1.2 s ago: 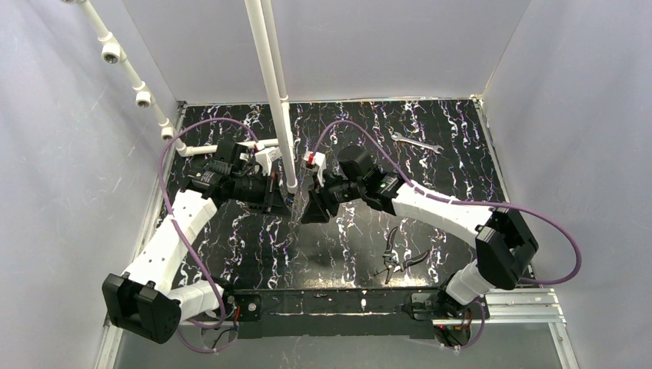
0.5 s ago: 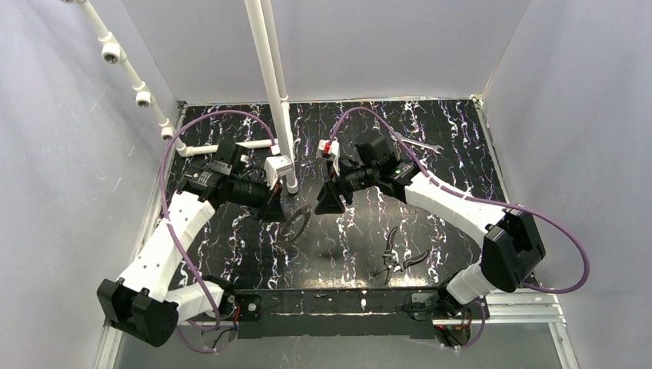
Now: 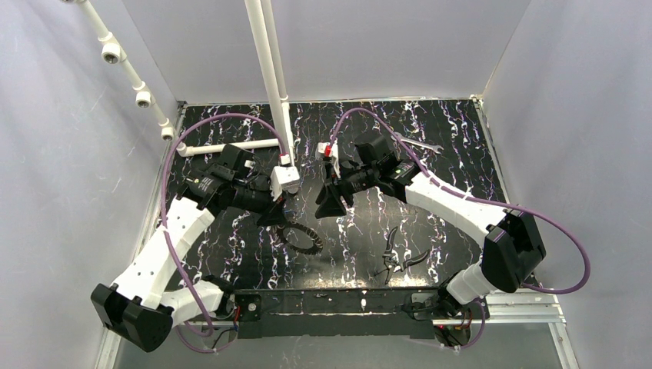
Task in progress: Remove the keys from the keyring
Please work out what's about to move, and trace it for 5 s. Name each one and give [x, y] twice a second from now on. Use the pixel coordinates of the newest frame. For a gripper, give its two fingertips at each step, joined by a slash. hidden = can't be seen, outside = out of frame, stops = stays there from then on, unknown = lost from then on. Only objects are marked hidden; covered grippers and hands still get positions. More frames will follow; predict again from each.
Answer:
large metal keyring with keys: [300, 237] [296, 228] [292, 219] [293, 220] [298, 216] [302, 220] [306, 226] stops
robot's left gripper: [288, 221]/[288, 222] [292, 217]/[293, 218] [293, 214]/[294, 214] [292, 214]/[293, 213] [295, 216]/[296, 215] [300, 217]/[301, 216] [304, 217]/[305, 216] [305, 217]/[306, 216] [298, 219]/[299, 218] [296, 224]/[297, 223] [296, 228]/[297, 227]
robot's right gripper: [315, 215]/[315, 203] [317, 208]/[319, 196] [321, 206]/[323, 194] [321, 206]/[323, 195] [317, 205]/[319, 194] [309, 215]/[309, 204] [303, 217]/[302, 207] [301, 212]/[301, 212] [303, 216]/[303, 216] stops

